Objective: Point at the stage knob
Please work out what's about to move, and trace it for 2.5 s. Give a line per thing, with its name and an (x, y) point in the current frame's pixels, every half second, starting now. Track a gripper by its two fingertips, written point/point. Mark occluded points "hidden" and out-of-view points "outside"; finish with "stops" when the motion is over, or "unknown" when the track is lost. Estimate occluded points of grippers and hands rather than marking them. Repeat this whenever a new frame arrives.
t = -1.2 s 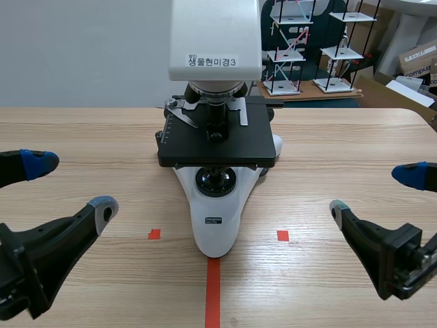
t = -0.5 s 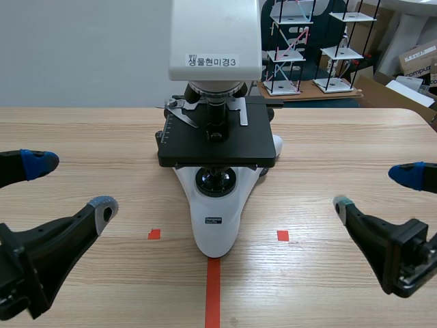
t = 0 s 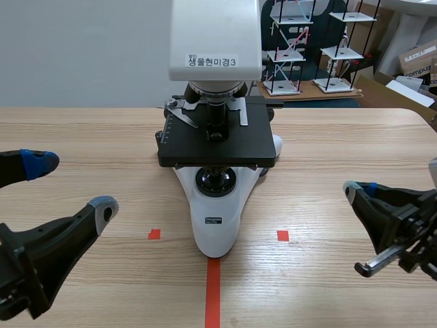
robot's right gripper: (357, 189)/(357, 189) (315, 173)/(316, 173) (295, 157)/(295, 156) stops

